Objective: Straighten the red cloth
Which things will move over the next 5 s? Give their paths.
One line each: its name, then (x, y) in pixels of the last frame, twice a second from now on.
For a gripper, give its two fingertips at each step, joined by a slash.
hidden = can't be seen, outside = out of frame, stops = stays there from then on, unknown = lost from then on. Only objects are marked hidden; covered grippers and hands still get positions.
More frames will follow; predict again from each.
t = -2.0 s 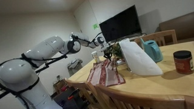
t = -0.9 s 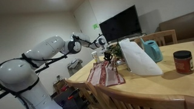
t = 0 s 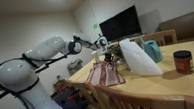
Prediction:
gripper: (111, 65)/(111, 65) (111, 65)/(111, 65) (114, 65)/(114, 65) (115, 65)/(115, 65) (115, 64)/(115, 64) (114, 61)/(114, 61) (106, 60)/(106, 60) (101, 61)/(101, 61) (101, 61)/(101, 61) (102, 63)/(102, 63) (100, 63)/(99, 63)

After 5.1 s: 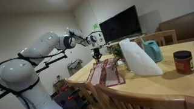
gripper: (99, 62)/(99, 62) (94, 61)/(94, 61) (97, 67)/(97, 67) (101, 69)/(101, 69) (96, 71)/(96, 71) (94, 75)/(94, 75) (94, 77)/(94, 77) (94, 77)/(94, 77) (92, 77)/(92, 77) (91, 78)/(90, 78) (89, 79)/(89, 79)

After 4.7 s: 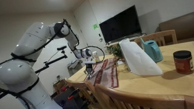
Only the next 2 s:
gripper: (89, 79)/(89, 79) (89, 79)/(89, 79) (91, 76)/(91, 76) (93, 67)/(93, 67) (98, 64)/(97, 65)

